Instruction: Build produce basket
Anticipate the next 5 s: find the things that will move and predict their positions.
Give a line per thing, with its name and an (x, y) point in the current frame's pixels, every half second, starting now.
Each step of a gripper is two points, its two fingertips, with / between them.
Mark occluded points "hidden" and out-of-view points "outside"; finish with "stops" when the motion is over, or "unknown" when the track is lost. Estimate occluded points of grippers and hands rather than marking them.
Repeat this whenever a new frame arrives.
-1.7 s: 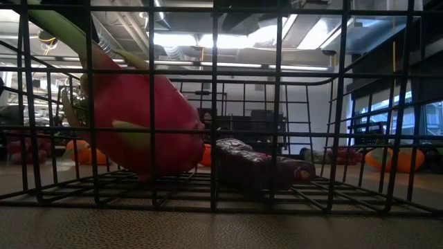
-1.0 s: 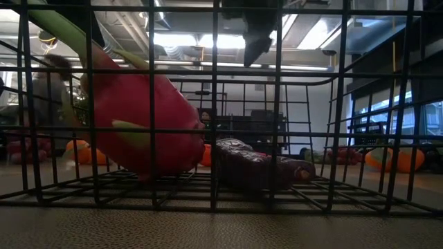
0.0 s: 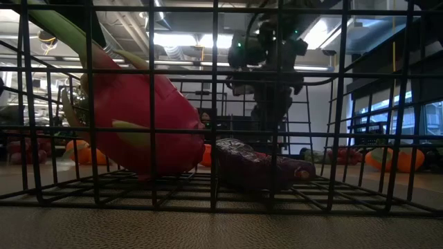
orange carrot: (227, 157) (227, 156) (227, 155) (222, 136) (209, 89) (205, 52) (239, 53) (272, 55) (278, 69) (270, 82) (282, 120)
right gripper: (267, 151)/(270, 144) (269, 160)/(272, 154) (268, 160)/(271, 156) (259, 140)/(262, 136) (240, 91)/(244, 87) (232, 51)/(237, 46) (270, 42)/(276, 36) (307, 33)/(314, 26) (316, 43)/(324, 35) (307, 54)/(321, 48) (314, 61)/(313, 51)
left gripper: (105, 48)/(91, 44) (105, 48)/(91, 44) (105, 48)/(91, 44) (103, 48)/(90, 43) (101, 45)/(87, 41) (98, 43)/(84, 40) (97, 42)/(83, 39) stops

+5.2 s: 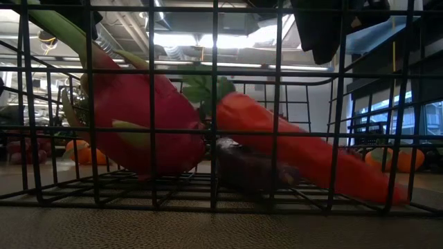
orange carrot: (291, 144) (350, 175) stops
right gripper: (321, 64)/(307, 51) (321, 39)/(307, 26) outside outside outside outside outside outside outside outside outside

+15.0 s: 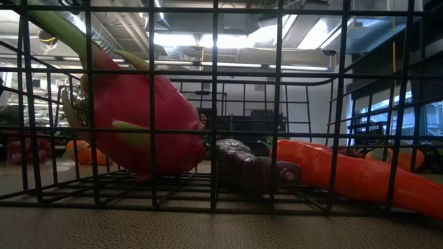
red bell pepper: hidden hidden hidden hidden hidden hidden hidden (374, 1) (274, 1) (259, 14) (263, 31)

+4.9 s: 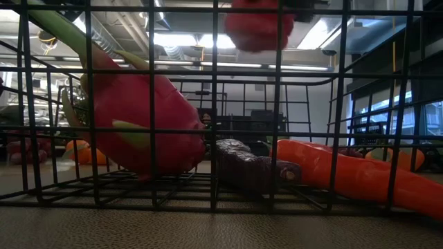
red bell pepper: (259, 23) (280, 64) (291, 101) (288, 112) (268, 123) (261, 128) stops
right gripper: outside (269, 46)/(278, 51) (278, 89)/(287, 90) (276, 91)/(289, 94) (273, 66)/(260, 46) outside outside outside outside outside (408, 45)/(425, 42)

